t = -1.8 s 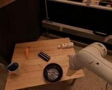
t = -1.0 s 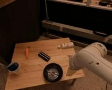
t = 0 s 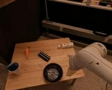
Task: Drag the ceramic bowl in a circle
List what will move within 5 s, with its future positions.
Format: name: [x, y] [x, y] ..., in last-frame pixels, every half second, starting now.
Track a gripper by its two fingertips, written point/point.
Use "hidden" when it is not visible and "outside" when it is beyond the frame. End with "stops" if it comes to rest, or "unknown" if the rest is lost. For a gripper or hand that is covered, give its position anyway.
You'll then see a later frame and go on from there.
robot's right gripper: [68, 73]/[68, 56] [67, 73]/[67, 55] [72, 70]/[65, 54] [74, 67]/[63, 56] [72, 67]/[59, 59] [67, 69]/[54, 68] [66, 70]/[53, 70] [66, 70]/[54, 70] [66, 70]/[54, 68] [64, 71]/[53, 69] [61, 72]/[54, 70]

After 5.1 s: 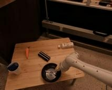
black ceramic bowl: [51, 73] [48, 70] [48, 70] [47, 71] [47, 71] [47, 71] [47, 71] [47, 70] [45, 70] [45, 69] [45, 68]
robot's right gripper: [60, 72]/[55, 70] [58, 71]/[57, 71] [57, 71]/[56, 71] [59, 72]/[52, 71] [62, 73]/[50, 70] [61, 73]/[49, 70] [60, 73]/[48, 69] [56, 72]/[50, 70] [53, 73]/[53, 72] [55, 72]/[54, 72] [54, 68]/[53, 68]

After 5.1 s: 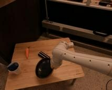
black ceramic bowl: [44, 68] [44, 69] [44, 67] [49, 62] [57, 60] [61, 65] [56, 77] [47, 85] [39, 82] [40, 74] [41, 67]
robot's right gripper: [53, 68]/[53, 68] [52, 68]/[52, 68] [52, 66]/[52, 66] [56, 62]/[55, 62] [65, 62]/[65, 62] [69, 67]/[68, 67] [65, 79]/[65, 79] [55, 85]/[54, 86] [48, 79]/[47, 79] [48, 72]/[48, 72] [48, 66]/[48, 66]

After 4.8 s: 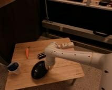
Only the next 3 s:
black ceramic bowl: [40, 70] [42, 63] [52, 61] [51, 69] [51, 78] [45, 81] [41, 81]
robot's right gripper: [48, 68]/[48, 68] [51, 64]/[50, 64] [60, 63]/[60, 62] [63, 66]/[62, 66] [60, 79]/[59, 79] [54, 83]/[53, 83] [45, 77]/[45, 77]

